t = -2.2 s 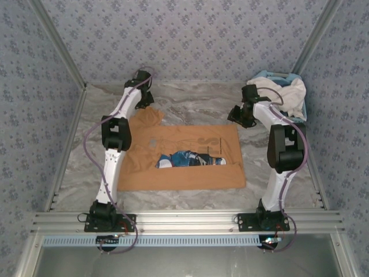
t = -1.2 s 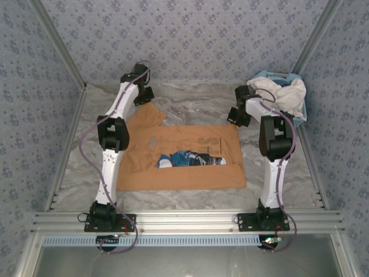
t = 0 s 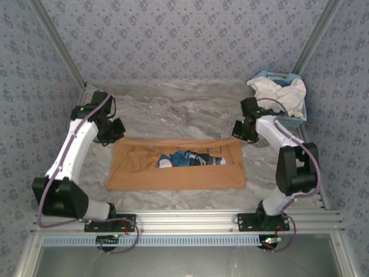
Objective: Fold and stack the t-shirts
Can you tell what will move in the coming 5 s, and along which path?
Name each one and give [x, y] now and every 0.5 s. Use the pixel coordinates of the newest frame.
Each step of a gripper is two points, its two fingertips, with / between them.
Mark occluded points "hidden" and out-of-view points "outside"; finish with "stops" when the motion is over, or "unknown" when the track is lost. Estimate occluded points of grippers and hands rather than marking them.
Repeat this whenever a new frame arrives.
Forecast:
orange t-shirt: [176, 165] [176, 167] [176, 169] [175, 169] [175, 169] [174, 170] [174, 171] [174, 171] [177, 160] [180, 145] [180, 145]
robot's left gripper: [120, 138]/[120, 138] [119, 164]/[119, 164] [118, 174]/[118, 174] [118, 179]/[121, 177] [115, 155]/[121, 149] [114, 153]/[116, 152] [107, 159]/[111, 155] [124, 152]/[126, 150] [134, 159]/[137, 157] [136, 137]/[143, 133] [144, 145]/[150, 142]
robot's right gripper: [239, 137]/[239, 137] [240, 153]/[240, 153] [241, 155]/[242, 155] [241, 161]/[246, 162] [235, 153]/[239, 154] [235, 163]/[239, 165] [237, 163]/[241, 165] [227, 153]/[232, 154] [225, 153]/[233, 157] [221, 127]/[230, 130] [207, 128]/[217, 131]

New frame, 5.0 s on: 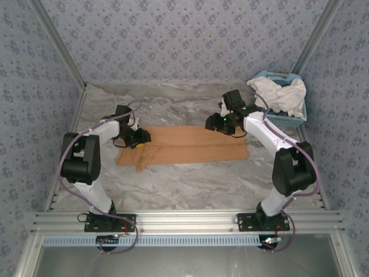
robot's left gripper: [143, 145]/[150, 142] [149, 147]/[151, 146] [157, 152]/[157, 152] [163, 165]/[171, 162] [148, 159]/[154, 154] [127, 157]/[132, 152] [128, 148]/[132, 144] [127, 152]/[131, 149] [129, 149]/[130, 148] [131, 150]/[131, 150] [128, 142]/[128, 142]
robot's right gripper: [207, 128]/[217, 131] [208, 131]/[217, 134] [208, 134]/[217, 138] [210, 140]/[219, 144] [208, 145]/[216, 148] [203, 144]/[210, 147] stops

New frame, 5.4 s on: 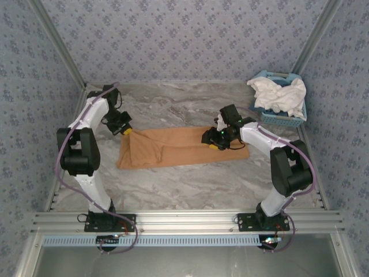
orange t-shirt: [181, 147] [181, 147] [181, 147] [186, 138] [188, 135] [188, 136] [188, 136] [183, 136] [180, 136] stops
robot's left gripper: [129, 133]/[129, 133] [122, 136]/[128, 133] [138, 154]/[140, 152] [144, 128]/[145, 128] [169, 96]/[170, 94] [160, 85]/[164, 81] [172, 133]/[173, 131] [162, 134]/[164, 131] [151, 172]/[161, 166] [156, 191]/[162, 187] [159, 181]/[166, 176]
robot's right gripper: [202, 143]/[210, 146] [205, 142]/[213, 146] [225, 132]/[231, 134] [232, 151]/[238, 152] [196, 167]/[201, 171] [205, 150]/[212, 155] [203, 148]/[207, 150] [191, 153]/[196, 156] [200, 162]/[209, 168] [199, 170]/[208, 176] [197, 178]/[206, 182]

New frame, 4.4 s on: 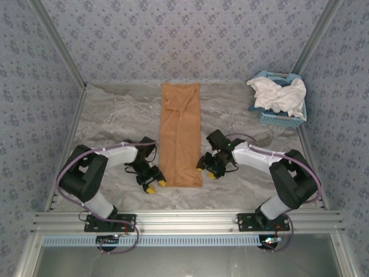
orange t-shirt: [180, 136] [180, 136] [180, 136] [180, 136] [180, 136] [179, 134] [178, 127] [179, 119] [179, 116] stops
robot's left gripper: [156, 191]/[163, 186] [157, 188]/[165, 182] [161, 179]/[166, 175] [162, 181]/[165, 179] [164, 180]/[164, 180] [162, 183]/[162, 183] [165, 158]/[165, 158] [163, 125]/[163, 125] [161, 113]/[167, 106] [155, 135]/[157, 134] [153, 139]/[158, 134]
robot's right gripper: [199, 170]/[208, 175] [197, 176]/[207, 181] [197, 179]/[204, 184] [196, 179]/[204, 184] [197, 182]/[200, 183] [196, 180]/[196, 181] [193, 151]/[194, 151] [194, 124]/[195, 124] [194, 106]/[202, 113] [197, 122]/[198, 123] [194, 134]/[200, 138]

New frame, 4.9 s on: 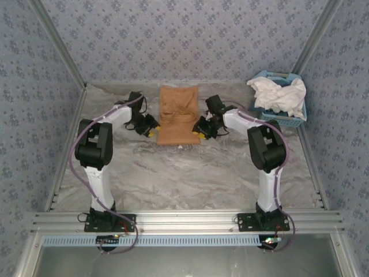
orange t-shirt: [179, 116] [179, 116] [182, 116] [182, 117] [183, 111] [181, 100] [179, 105] [175, 138] [173, 143] [171, 145] [170, 132]
robot's left gripper: [155, 134]/[158, 130] [158, 147]/[165, 139] [164, 144]/[166, 141] [165, 142]/[166, 141] [166, 134]/[167, 133] [165, 115]/[166, 115] [164, 109]/[165, 109] [162, 170]/[163, 169] [157, 183]/[158, 182] [151, 150]/[152, 147] [149, 131]/[150, 128]
robot's right gripper: [194, 133]/[199, 136] [191, 140]/[200, 145] [195, 142]/[205, 147] [196, 141]/[202, 144] [199, 138]/[199, 138] [199, 115]/[199, 116] [201, 106]/[202, 106] [200, 161]/[200, 161] [197, 176]/[197, 176] [191, 145]/[191, 145] [182, 118]/[182, 118]

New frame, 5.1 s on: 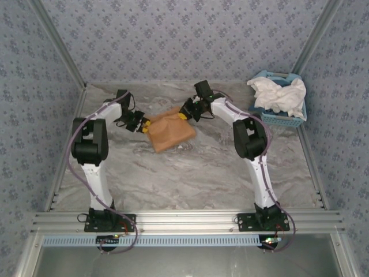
orange t-shirt: [170, 129] [167, 123] [167, 122] [167, 122] [166, 122] [156, 116] [119, 99] [116, 99] [116, 99] [115, 98] [111, 98]
robot's left gripper: [147, 129]/[149, 126] [136, 118]/[139, 111] [147, 107]/[150, 103] [165, 134]/[169, 128] [182, 143]/[185, 129] [168, 130]/[168, 124] [125, 111]/[126, 104] [110, 113]/[115, 106] [109, 113]/[114, 106] [135, 102]/[139, 94] [126, 107]/[131, 100]
robot's right gripper: [180, 115]/[180, 115] [178, 96]/[182, 103] [182, 104]/[182, 105] [172, 114]/[174, 118] [214, 90]/[216, 97] [217, 109]/[220, 115] [218, 118]/[220, 124] [214, 120]/[218, 126] stops

